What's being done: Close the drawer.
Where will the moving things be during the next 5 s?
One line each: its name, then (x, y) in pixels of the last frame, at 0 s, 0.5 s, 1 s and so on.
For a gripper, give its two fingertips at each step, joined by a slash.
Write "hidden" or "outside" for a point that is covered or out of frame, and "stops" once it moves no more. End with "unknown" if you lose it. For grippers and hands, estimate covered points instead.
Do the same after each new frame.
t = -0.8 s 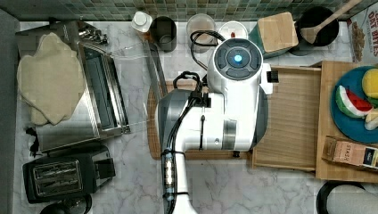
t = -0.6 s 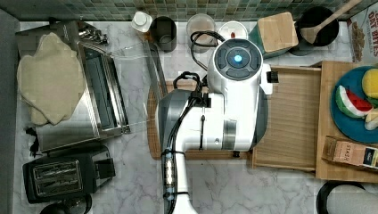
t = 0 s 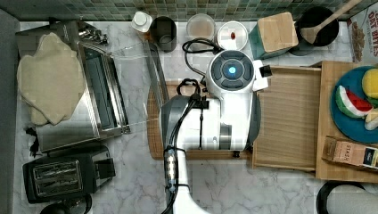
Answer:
wooden drawer with black handle: (285, 117) (285, 117) (285, 117) (285, 117) (286, 117) (295, 118) (314, 119) (329, 120) (336, 120) (343, 120) (347, 121)
gripper: (225, 94)/(220, 91) (227, 92)/(222, 90) (232, 98)/(227, 96) (233, 104)/(228, 103) (236, 106)/(231, 105) (243, 106)/(238, 106) (264, 109)/(260, 109) (291, 112)/(286, 112) (299, 112)/(294, 111) stops

